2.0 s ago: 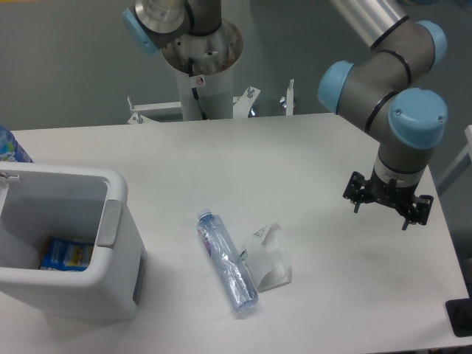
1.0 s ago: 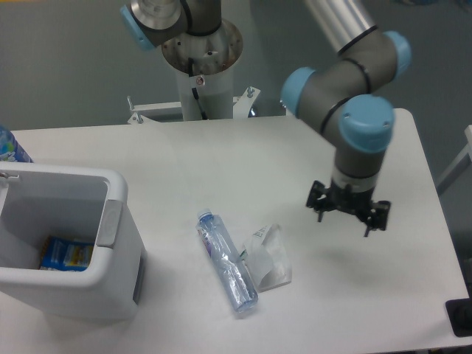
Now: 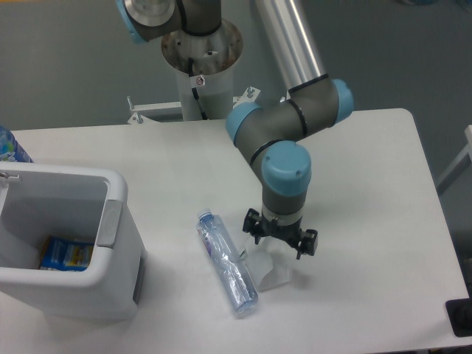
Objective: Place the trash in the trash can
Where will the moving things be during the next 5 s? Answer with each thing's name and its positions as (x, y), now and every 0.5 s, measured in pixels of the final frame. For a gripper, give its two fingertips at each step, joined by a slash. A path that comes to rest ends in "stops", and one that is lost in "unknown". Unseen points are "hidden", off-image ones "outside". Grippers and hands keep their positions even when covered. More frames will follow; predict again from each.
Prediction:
white plastic wrapper: (268, 259) (270, 267) (276, 274) (286, 281) (296, 287) (253, 272) (160, 245) (96, 240) (69, 255) (72, 250) (72, 250)
gripper: (295, 255)/(257, 241) (279, 259)/(261, 252) (271, 260)/(269, 260) (287, 254)/(286, 254) (287, 267)/(287, 267) (249, 251)/(249, 251) (150, 221)/(150, 221) (60, 199)/(60, 199) (72, 204)/(15, 175) (113, 216)/(53, 191) (257, 259)/(202, 249)

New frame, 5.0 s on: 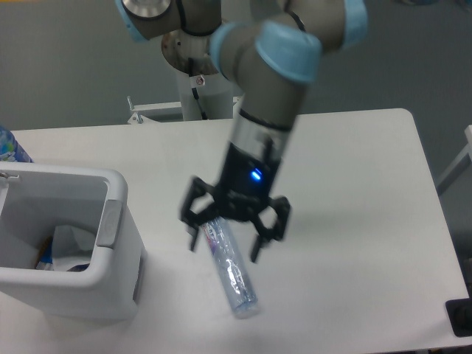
clear plastic bottle: (229, 264) (229, 264) (229, 264) (229, 264) (229, 264) (229, 264) (228, 263) (227, 263) (227, 262) (238, 258) (236, 248)
gripper: (257, 259)/(202, 249) (287, 289)/(240, 289) (282, 292)/(240, 296) (280, 286)/(239, 293) (264, 289)/(224, 296) (261, 290)/(221, 297) (260, 294)/(226, 302) (255, 299)/(229, 305) (251, 299)/(233, 304) (264, 300)/(245, 304) (271, 285)/(246, 286)

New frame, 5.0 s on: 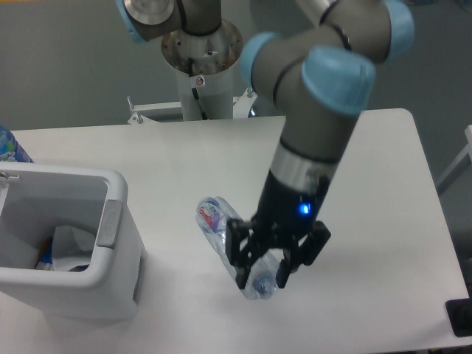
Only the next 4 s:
clear plastic bottle: (236, 248) (185, 224) (135, 200) (71, 219) (27, 234) (53, 236) (79, 238) (88, 238) (88, 238)
gripper: (271, 285)/(246, 286) (230, 251)/(200, 244) (148, 224)/(115, 207) (44, 255)/(13, 235) (14, 268)/outside (32, 273)/outside (154, 283)/(90, 250) (313, 267)/(256, 248) (387, 239)/(336, 232)

